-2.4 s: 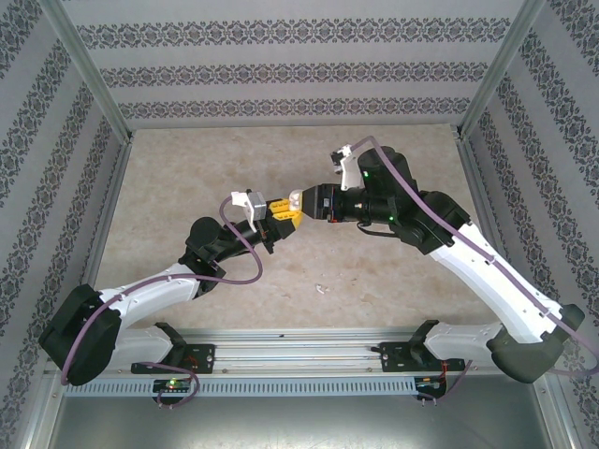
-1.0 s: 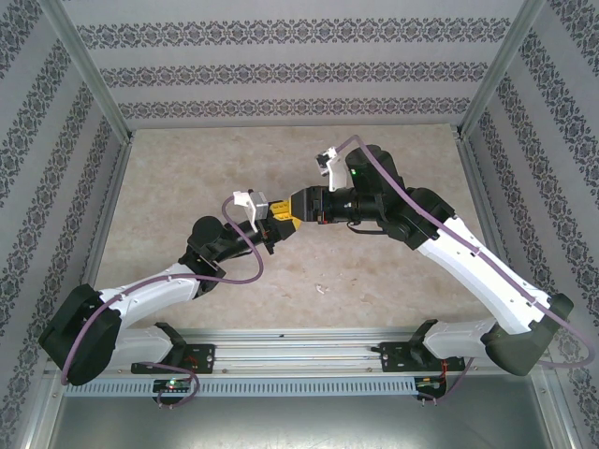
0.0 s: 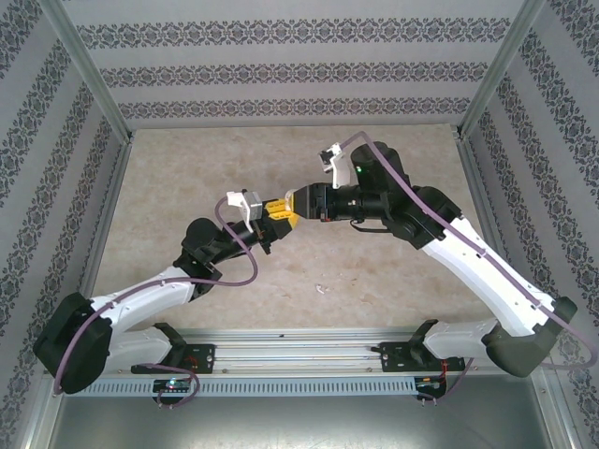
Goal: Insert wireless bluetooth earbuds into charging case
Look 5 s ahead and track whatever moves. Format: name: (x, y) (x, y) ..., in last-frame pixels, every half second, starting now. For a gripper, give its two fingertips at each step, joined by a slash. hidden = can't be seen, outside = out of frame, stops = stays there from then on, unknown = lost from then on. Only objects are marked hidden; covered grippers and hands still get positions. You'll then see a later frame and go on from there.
white round charging case: (293, 200) (282, 215) (270, 235) (262, 243) (263, 244) (264, 244) (265, 244) (268, 241) (275, 233) (282, 226) (283, 221)
white earbud: hidden (287, 219) (274, 239) (267, 246) (268, 247) (269, 247) (269, 247) (272, 244) (280, 236) (287, 229) (288, 225)
robot's left gripper: (295, 204)/(297, 208) (280, 219)/(283, 223) (264, 240)/(267, 244) (260, 247)/(263, 251) (261, 248)/(264, 252) (261, 248)/(264, 252) (262, 248)/(265, 252) (263, 244)/(266, 248) (275, 237)/(277, 241) (280, 227)/(283, 231) (281, 222)/(283, 226)
robot's right gripper: (289, 203)/(299, 203) (307, 217)/(319, 218) (312, 262)/(324, 262) (307, 283)/(319, 281) (308, 288)/(319, 285) (310, 288)/(318, 286) (314, 291)/(320, 289) (313, 282)/(317, 281) (312, 234)/(316, 234) (296, 214)/(299, 213) (289, 216)/(292, 215)

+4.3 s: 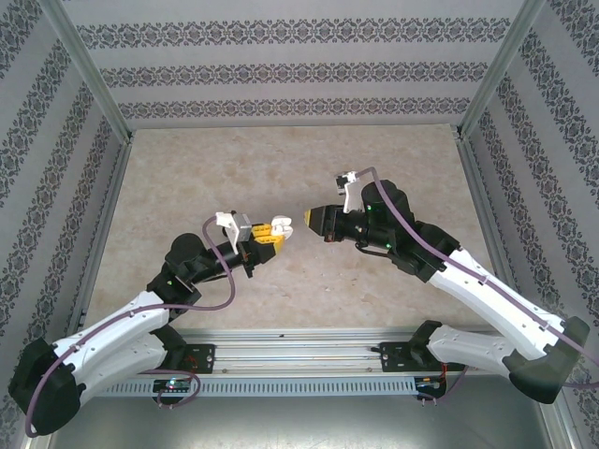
white round charging case: (282, 227) (283, 223) (284, 219) (286, 216) (287, 216) (285, 215) (282, 214) (293, 222) (298, 221) (297, 216) (293, 219)
white earbud: (286, 230) (287, 227) (289, 223) (290, 221) (291, 220) (289, 219) (288, 218) (297, 226) hidden hidden hidden
robot's left gripper: (280, 230)/(282, 234) (282, 224)/(284, 228) (283, 221)/(285, 225) (285, 218)/(287, 221) (286, 217)/(288, 221) (283, 215)/(285, 218) (280, 215)/(282, 219) (294, 225)/(295, 229) (288, 219)/(290, 222) (285, 214)/(288, 216) (291, 226)/(295, 226)
robot's right gripper: (305, 216)/(308, 216) (289, 214)/(292, 214) (289, 214)/(291, 214) (291, 213)/(294, 214) (289, 215)/(295, 217) (289, 220)/(300, 222) (305, 207)/(315, 210) (296, 205)/(300, 207) (302, 214)/(305, 215) (329, 213)/(338, 214) (376, 229)/(399, 238)

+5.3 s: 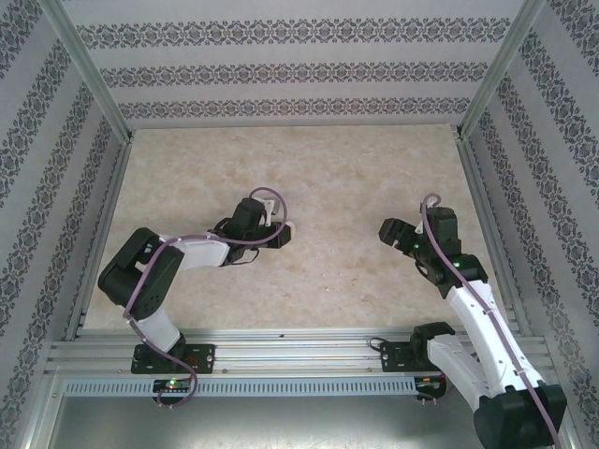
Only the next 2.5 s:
robot's left gripper: (286, 231)/(290, 231) (275, 228)/(286, 226) (242, 194)/(271, 195) (175, 188)/(212, 191) (165, 225)/(200, 224) (183, 216)/(215, 219)
robot's right gripper: (386, 226)/(411, 237) (405, 214)/(436, 228) (415, 215)/(447, 229) (410, 219)/(443, 228) (401, 208)/(432, 214) (391, 201)/(423, 203)

